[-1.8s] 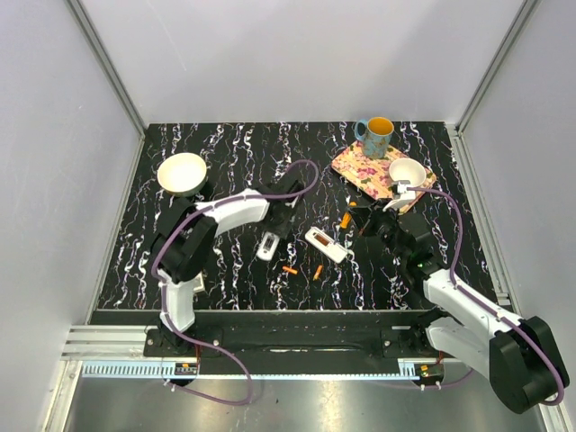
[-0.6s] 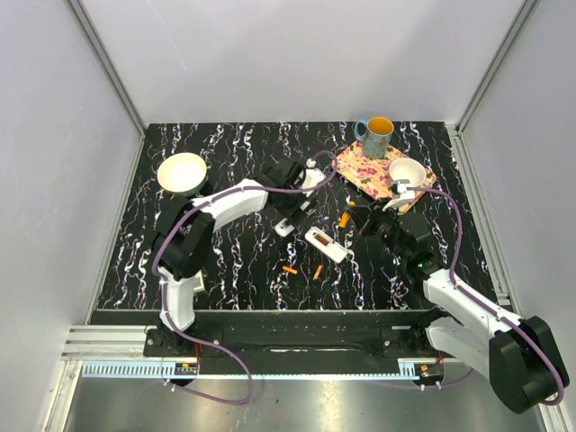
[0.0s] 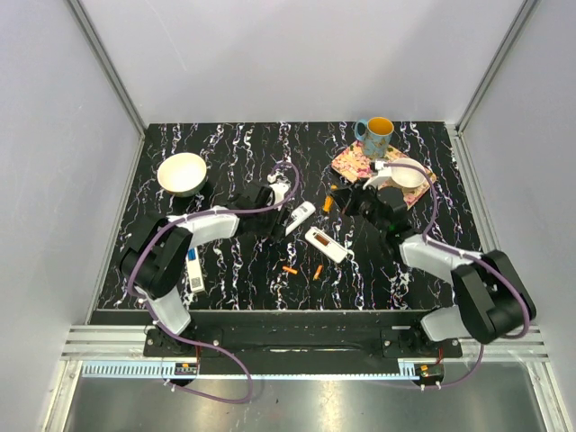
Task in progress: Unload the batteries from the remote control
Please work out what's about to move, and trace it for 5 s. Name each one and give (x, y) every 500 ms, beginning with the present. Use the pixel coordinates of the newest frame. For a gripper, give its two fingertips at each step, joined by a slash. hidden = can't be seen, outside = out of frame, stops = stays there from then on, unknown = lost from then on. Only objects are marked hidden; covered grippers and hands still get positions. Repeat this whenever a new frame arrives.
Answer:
white remote with black batteries: (296, 219) (297, 219) (297, 219) (297, 218) (298, 218) (298, 218) (299, 218) (301, 219) (303, 220) (306, 224) (309, 222)
orange-handled screwdriver: (328, 204) (315, 198) (306, 194) (304, 194) (306, 196) (308, 198) (311, 199) stops
left gripper: (275, 224)/(284, 236) (276, 224)/(284, 236) (276, 223)/(284, 236) (277, 223)/(285, 236) (277, 222)/(285, 236) (277, 222)/(285, 236) (279, 221)/(285, 235) (280, 219)/(285, 234) (282, 217)/(284, 233) stops
right gripper: (332, 191)/(329, 197) (320, 184)/(317, 190) (311, 179)/(308, 185) (308, 180)/(307, 186) (311, 184)/(308, 189) (313, 186)/(310, 191) (318, 187)/(316, 193) (323, 188)/(320, 193) (323, 189)/(320, 194) (318, 191)/(315, 196) (318, 190)/(316, 195)

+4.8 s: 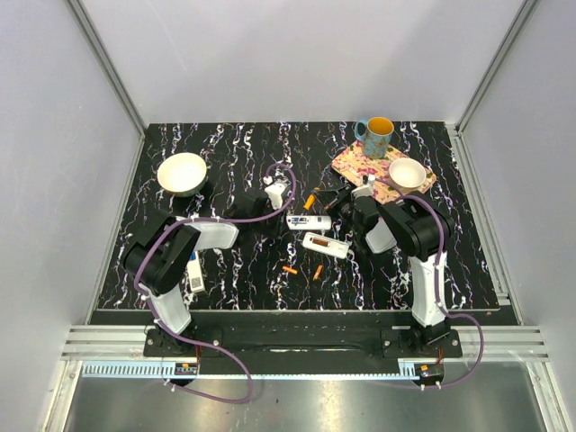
orange-handled screwdriver: (310, 203) (317, 202) (332, 197) (354, 193) (363, 199) (352, 207) (338, 201) (337, 199) (335, 198) (326, 200) (316, 202)
left gripper: (285, 214)/(284, 232) (286, 214)/(284, 232) (296, 214)/(294, 230) (314, 215)/(315, 228) (313, 213)/(321, 223) (299, 210)/(312, 213) (288, 209)/(289, 223) (296, 215)/(297, 233) (295, 211)/(294, 229) (293, 209)/(293, 226) (295, 211)/(295, 231)
right gripper: (315, 191)/(313, 196) (324, 189)/(322, 194) (339, 184)/(336, 189) (361, 179)/(358, 185) (369, 185)/(366, 191) (357, 193)/(355, 198) (345, 187)/(342, 193) (344, 185)/(341, 190) (341, 184)/(338, 190) (331, 186)/(328, 192) (321, 188)/(318, 193)

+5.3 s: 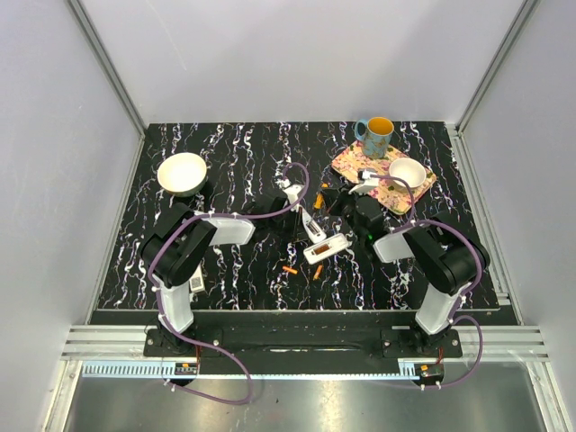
white remote with blue batteries: (194, 268) (194, 268) (194, 268) (194, 268) (194, 268) (194, 268) (194, 268) (194, 268) (195, 268) (208, 260) (242, 230)
orange-handled screwdriver: (319, 202) (320, 206) (319, 208) (319, 208) (321, 201) (326, 187) (335, 193) (337, 201) (337, 205) stops
left gripper: (299, 214)/(300, 237) (299, 214)/(300, 237) (298, 214)/(299, 237) (298, 214)/(299, 237) (292, 214)/(293, 235) (279, 213)/(279, 231) (241, 227)/(247, 238) (207, 242)/(221, 243) (186, 252)/(206, 249) (196, 244)/(213, 241) (236, 215)/(252, 217)
right gripper: (323, 188)/(320, 193) (324, 193)/(322, 198) (323, 195)/(322, 200) (323, 195)/(321, 200) (325, 188)/(323, 193) (331, 172)/(328, 178) (340, 178)/(338, 184) (341, 186)/(339, 192) (341, 190)/(339, 196) stops

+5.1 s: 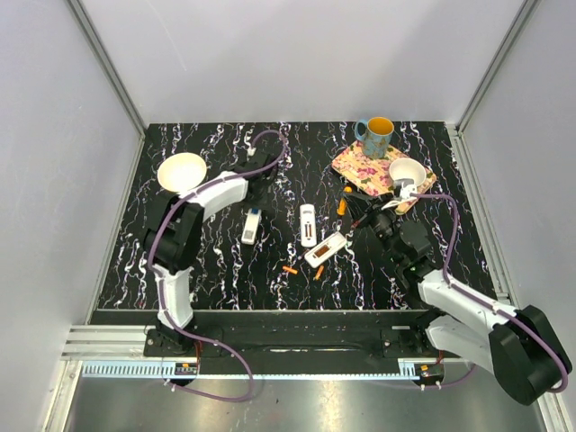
white remote with blue batteries: (252, 221) (274, 221) (275, 220) hidden (276, 219) (275, 219) (274, 219) (274, 228) (276, 243) stops
orange-handled screwdriver: (342, 207) (344, 210) (345, 211) (341, 215) (339, 217) (337, 218) (337, 217) (336, 217) (332, 220) (326, 221) (321, 215)
left gripper: (248, 207)/(263, 210) (280, 205)/(291, 215) (268, 218)/(280, 226) (268, 230)/(281, 238) (264, 224)/(273, 235) (266, 219)/(274, 232) (270, 214)/(279, 225) (270, 222)/(281, 232) (272, 238)/(284, 247) (274, 244)/(287, 251) (272, 244)/(285, 252)
right gripper: (346, 192)/(344, 198) (347, 195)/(346, 202) (348, 195)/(347, 202) (345, 200)/(343, 206) (342, 202)/(340, 208) (340, 203)/(338, 209) (340, 202)/(338, 208) (340, 201)/(338, 208) (334, 206)/(333, 212) (328, 206)/(327, 212) (323, 200)/(321, 206)

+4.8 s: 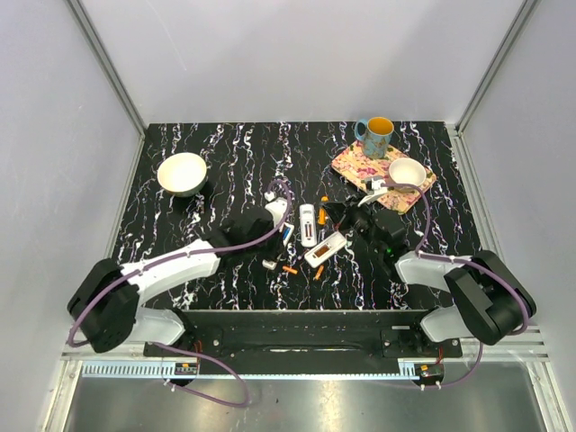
orange-handled screwdriver: (322, 217) (319, 216) (317, 217) (311, 215) (302, 216) (302, 218) (304, 217) (307, 207) (301, 200) (300, 207) (302, 216)
left gripper: (272, 242)/(285, 249) (272, 244)/(283, 253) (271, 243)/(282, 254) (268, 242)/(277, 255) (262, 244)/(272, 253) (261, 245)/(271, 253) (271, 242)/(283, 242) (288, 234)/(302, 228) (290, 226)/(297, 228) (288, 236)/(297, 237) (288, 246)/(302, 244)
right gripper: (324, 203)/(322, 208) (321, 200)/(319, 206) (318, 201)/(317, 207) (312, 200)/(311, 206) (303, 200)/(302, 206) (303, 205)/(302, 210) (306, 203)/(305, 209) (314, 192)/(311, 198) (306, 206)/(315, 223) (305, 210)/(328, 227) (309, 204)/(314, 214)

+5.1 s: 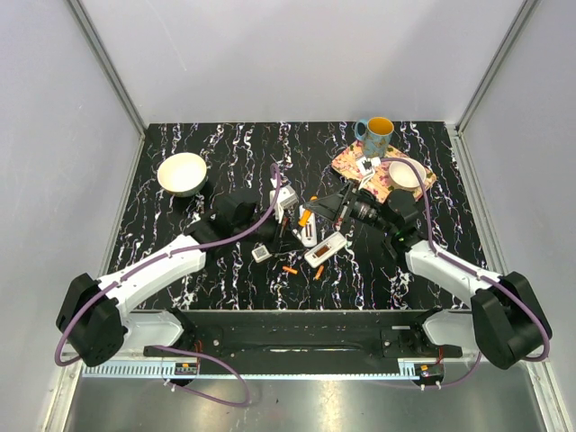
orange-handled screwdriver: (303, 219) (314, 217) (316, 216) (305, 217) (305, 218) (305, 220) (306, 221) (308, 221) (311, 221) (311, 224) (309, 228)
left gripper: (289, 248)/(303, 246) (277, 250)/(292, 245) (262, 247)/(273, 244) (262, 249)/(273, 247) (263, 249)/(274, 247) (265, 247)/(276, 244) (265, 246)/(277, 243) (267, 245)/(279, 242) (268, 244)/(281, 241) (263, 247)/(275, 245) (250, 254)/(262, 253)
right gripper: (311, 201)/(308, 209) (322, 201)/(319, 208) (324, 204)/(321, 209) (311, 205)/(308, 210) (311, 206)/(308, 212) (311, 207)/(308, 212) (311, 209)/(309, 214) (315, 210)/(313, 215) (321, 210)/(319, 216) (322, 212)/(321, 219) (317, 216)/(318, 223)

